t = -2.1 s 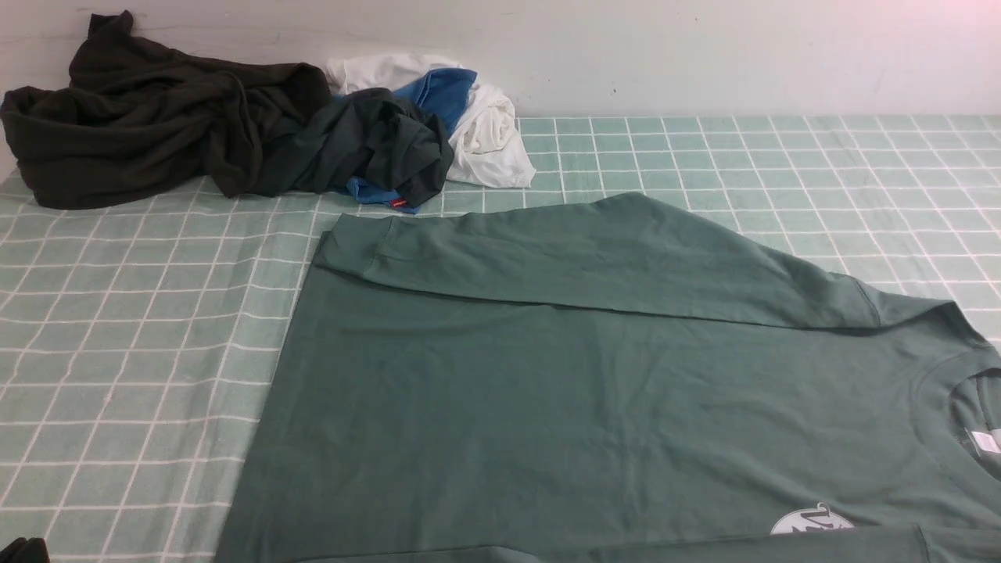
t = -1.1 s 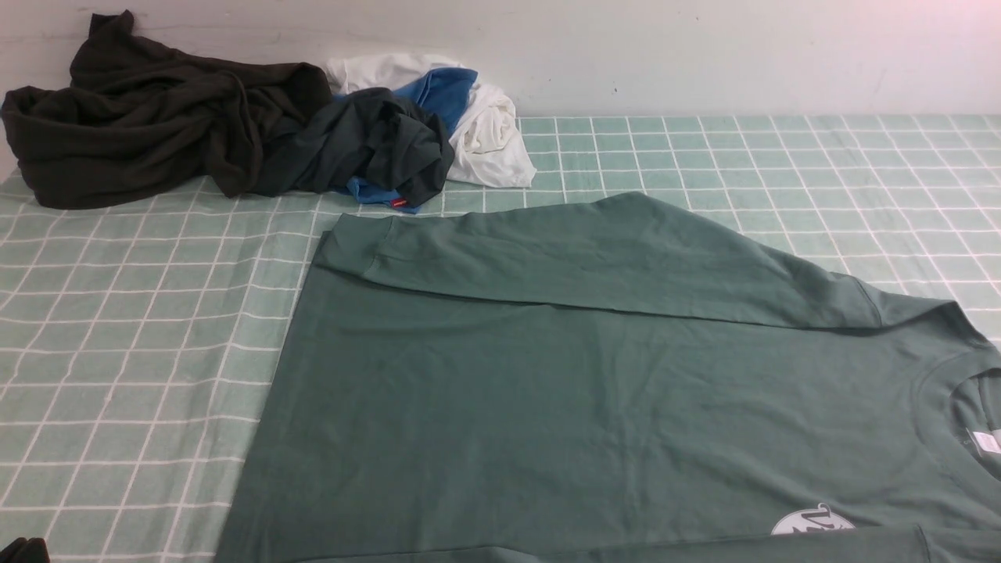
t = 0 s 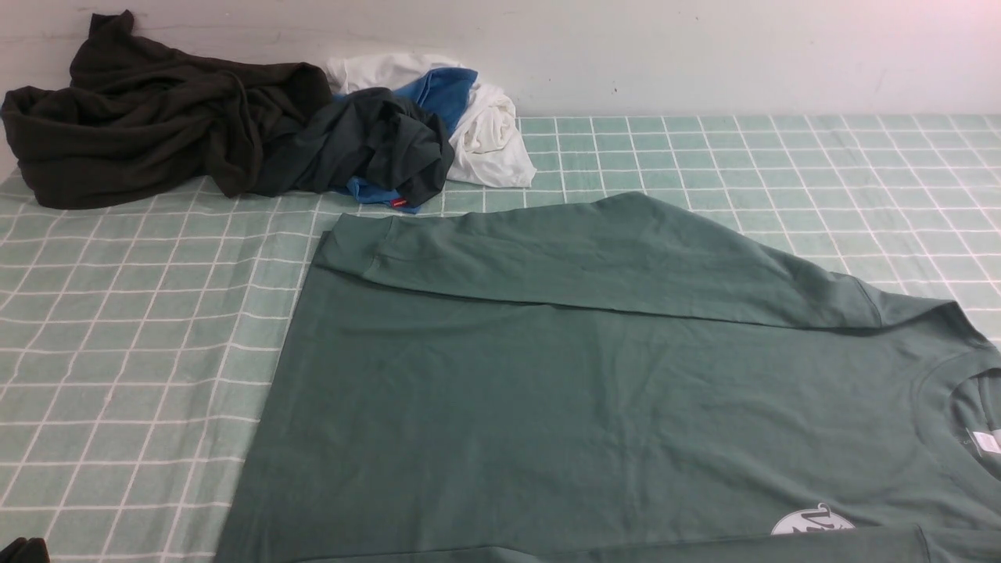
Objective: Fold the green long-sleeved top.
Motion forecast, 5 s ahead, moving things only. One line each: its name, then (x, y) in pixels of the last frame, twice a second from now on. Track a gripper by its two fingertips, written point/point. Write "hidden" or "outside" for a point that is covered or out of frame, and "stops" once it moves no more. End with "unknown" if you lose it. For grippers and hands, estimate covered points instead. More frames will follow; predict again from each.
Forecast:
robot's left gripper: (37, 561)/(37, 561) (64, 561)/(64, 561) (102, 533)/(102, 533) (69, 428)/(69, 428) (195, 543)/(204, 555) (275, 553)/outside (319, 476)/(319, 476) (293, 504)/(296, 507) (263, 560)/outside outside (369, 334)/(370, 336)
robot's right gripper: outside outside outside outside (904, 561)/(904, 561) (875, 527)/(875, 527) (866, 493)/(866, 493) (872, 479)/(872, 479) (856, 461)/(856, 461) (850, 470)/(850, 470) (863, 464)/(863, 464)

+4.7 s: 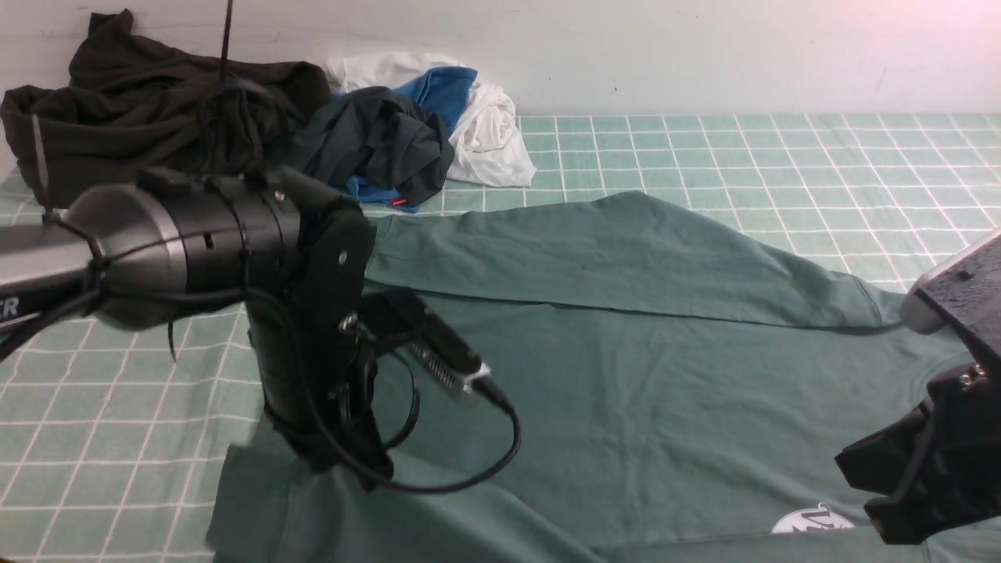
robot's left gripper: (321, 472)/(322, 473) (397, 298)/(398, 299) (394, 310)/(395, 311) (396, 316)/(397, 317) (398, 317)/(399, 318) (414, 306)/(417, 309) (351, 213)/(400, 242) (319, 236)/(368, 248) (344, 227)/(370, 233) (366, 181)/(368, 181) (334, 153)/(337, 153)
robot's right gripper: (850, 466)/(850, 466) (909, 456)/(909, 456) (937, 515)/(963, 511) (898, 532)/(945, 527) (914, 531)/(917, 531) outside (996, 447)/outside (941, 410)/(999, 405) (938, 410)/(997, 404) (934, 410)/(992, 405) (939, 381)/(999, 379)

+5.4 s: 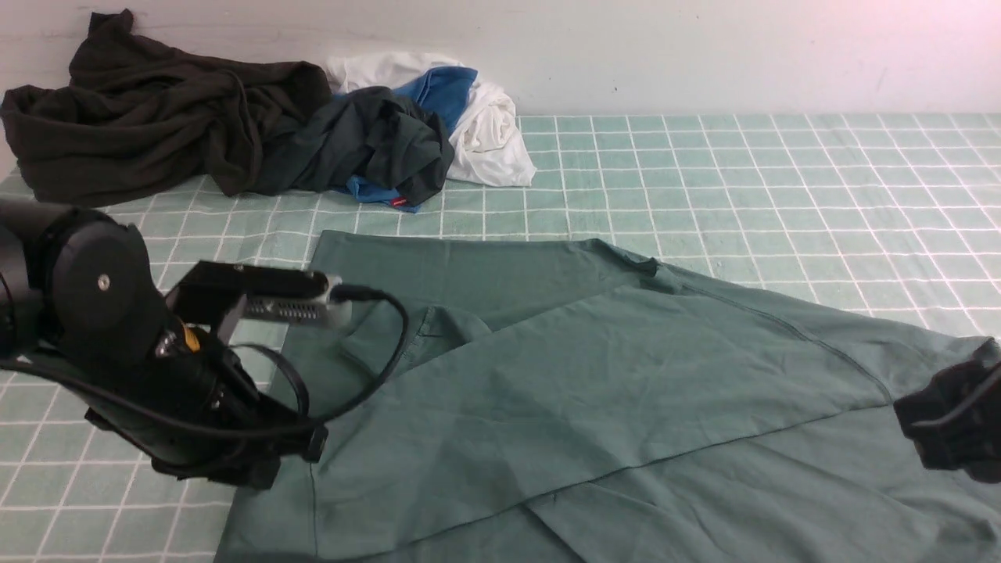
green long-sleeved top: (597, 422) (597, 422) (597, 422) (596, 423) (588, 428) (580, 432) (579, 433) (571, 374) (587, 348) (595, 346) (601, 346)
robot's left gripper: (255, 464)/(271, 467) outside outside outside outside outside outside (229, 318)/(230, 319) (308, 208)/(313, 215) (288, 206)/(322, 228) (332, 255)/(332, 256)
robot's right gripper: (912, 413)/(971, 395) (914, 517)/(966, 488) (901, 511)/(952, 482) (902, 513)/(951, 480) outside outside outside (823, 310)/(825, 305) (760, 260)/(766, 248) (792, 299)/(831, 283) (855, 397)/(886, 385)

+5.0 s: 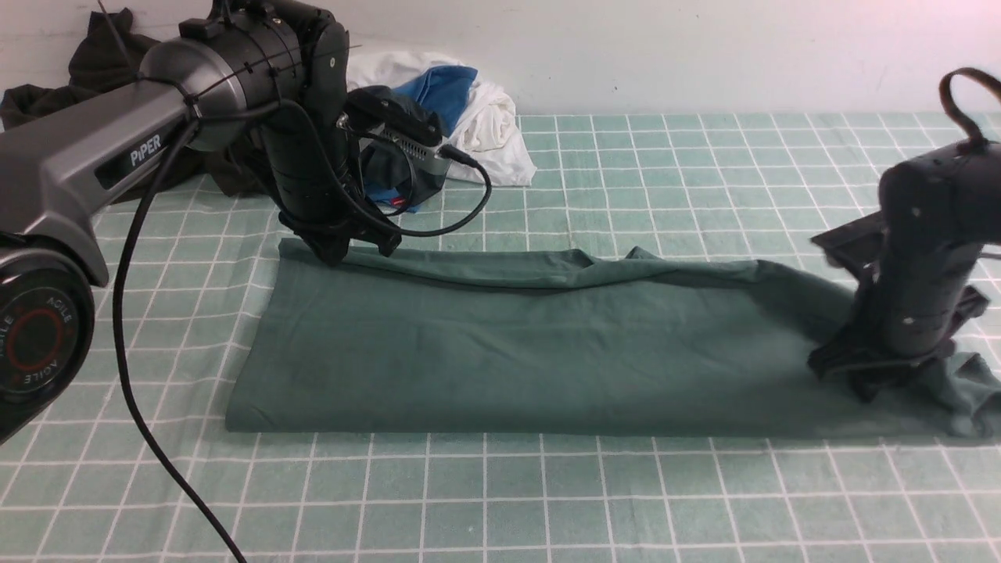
green long-sleeved top: (601, 346) (607, 346) (601, 347) (613, 341) (638, 318) (515, 331) (495, 343) stops
robot's left gripper: (332, 255)/(332, 256) (324, 295)/(324, 295) (328, 334)/(328, 334) (317, 269)/(317, 269) (161, 136)/(161, 136) outside outside outside outside stops
robot's right gripper: (855, 397)/(886, 385) (987, 362)/outside (956, 381)/outside (954, 383)/(965, 384) (977, 123)/(986, 122) (414, 204)/(420, 202) (320, 244)/(368, 230) (513, 92)/(519, 87) (780, 198)/(780, 198) (962, 333)/(962, 332) (946, 303)/(946, 303)

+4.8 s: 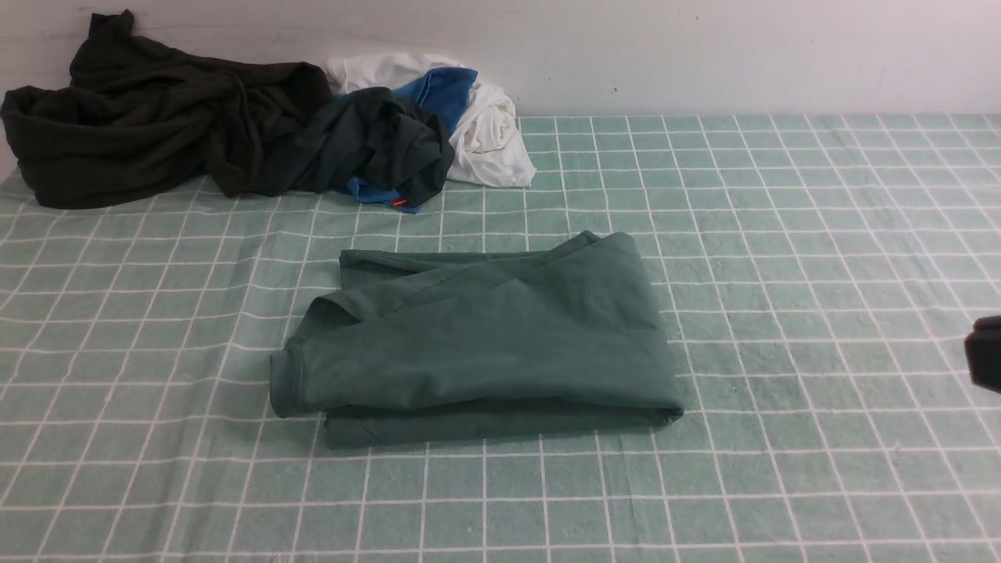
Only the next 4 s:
robot's left gripper: outside outside outside outside outside outside (12, 561)/(12, 561) stops
robot's right gripper: (969, 349)/(969, 348) outside outside outside stops

